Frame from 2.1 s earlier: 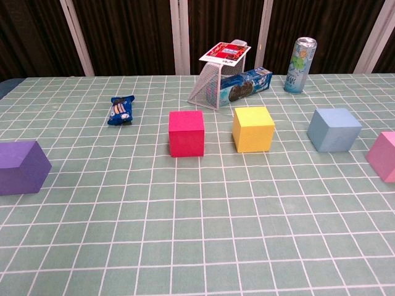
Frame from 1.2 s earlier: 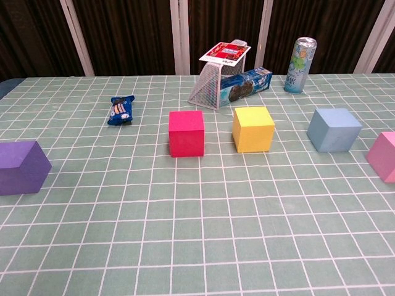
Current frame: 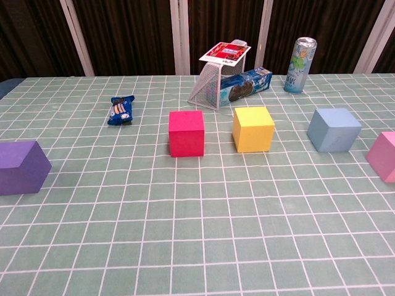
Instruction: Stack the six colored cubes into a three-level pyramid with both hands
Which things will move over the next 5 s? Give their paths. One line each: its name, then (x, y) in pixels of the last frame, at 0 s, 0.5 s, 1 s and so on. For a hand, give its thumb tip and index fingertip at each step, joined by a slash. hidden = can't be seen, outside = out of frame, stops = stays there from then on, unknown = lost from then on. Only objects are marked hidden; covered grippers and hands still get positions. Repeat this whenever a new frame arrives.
red cube: (186, 133) (186, 133) (186, 133) (186, 133) (186, 133) (187, 133) (191, 131) (200, 128) (209, 130) (213, 132) (217, 132)
left robot hand: outside (60, 99)/(80, 33) (130, 111)/(148, 57) (161, 126)/(175, 77) (175, 133)/(187, 86) (185, 134)/(196, 91) (189, 134)/(199, 92) (198, 131)/(207, 89) (208, 134)/(214, 91) (212, 135)/(218, 92) (216, 136)/(221, 92)

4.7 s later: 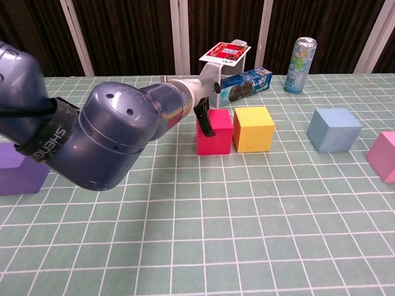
red cube: (214, 132) (219, 132) (221, 132) stops
left robot hand: (214, 136)/(219, 92) (218, 136)/(223, 92) (221, 135)/(225, 92) (222, 135)/(226, 92) (222, 140)/(227, 94) (219, 143)/(226, 94) (208, 138)/(217, 87) (195, 129)/(204, 80) (194, 126)/(203, 78) (203, 130)/(213, 82) (198, 129)/(209, 80)

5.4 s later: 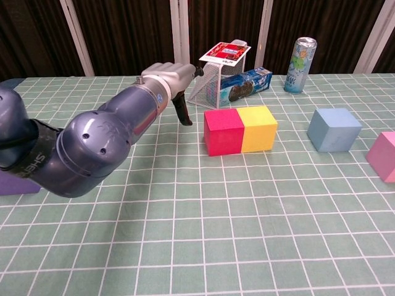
left robot hand: (191, 124)/(202, 75) (202, 121)/(213, 78) (204, 119)/(214, 77) (206, 118)/(217, 76) (209, 118)/(220, 76) (211, 118)/(222, 77) (212, 118)/(223, 77) (208, 117)/(220, 75) (197, 108)/(207, 64) (152, 89)/(159, 32) (98, 78)/(104, 6)

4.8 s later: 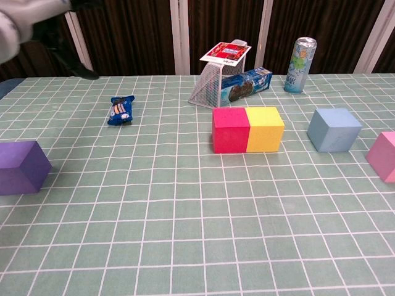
light blue cube: (334, 130) (334, 130) (334, 130) (334, 130) (334, 130) (333, 130) (319, 123) (307, 124) (302, 128) (297, 128) (297, 127)
right robot hand: outside outside (357, 122)/(327, 76) (344, 131)/(315, 91) (341, 138)/(314, 101) (337, 137)/(312, 100) (323, 129)/(298, 93) (310, 130)/(285, 93) (304, 134)/(279, 97) (300, 134)/(274, 98) (300, 133)/(274, 97)

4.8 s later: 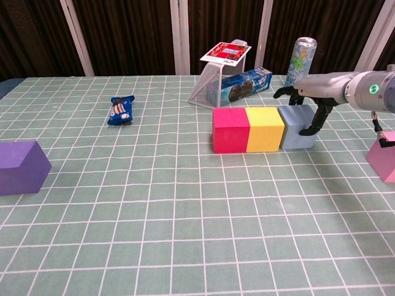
right robot hand: (300, 133)/(275, 97) (299, 134)/(273, 97) (297, 134)/(272, 97) (296, 134)/(272, 97) (297, 134)/(272, 97) (297, 135)/(272, 98) (295, 136)/(270, 99) (295, 137)/(270, 101) (299, 134)/(276, 97) (321, 127)/(297, 88) (345, 122)/(320, 80)

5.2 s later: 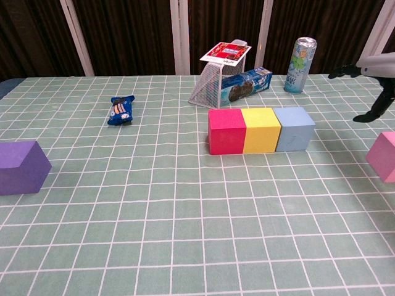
pink cube: (390, 157) (390, 157) (390, 157) (390, 156) (389, 155) (389, 155) (389, 155) (385, 156) (364, 110) (318, 84) (294, 90)
right robot hand: (354, 120)/(329, 77) (394, 123)/(368, 81) (394, 154)/(383, 110) (394, 164)/(385, 117) (394, 159)/(370, 109) (394, 165)/(374, 117) (394, 168)/(390, 122) (394, 166)/(380, 121) (382, 118)/(353, 75) (338, 88)/(302, 49) (312, 93)/(276, 57)

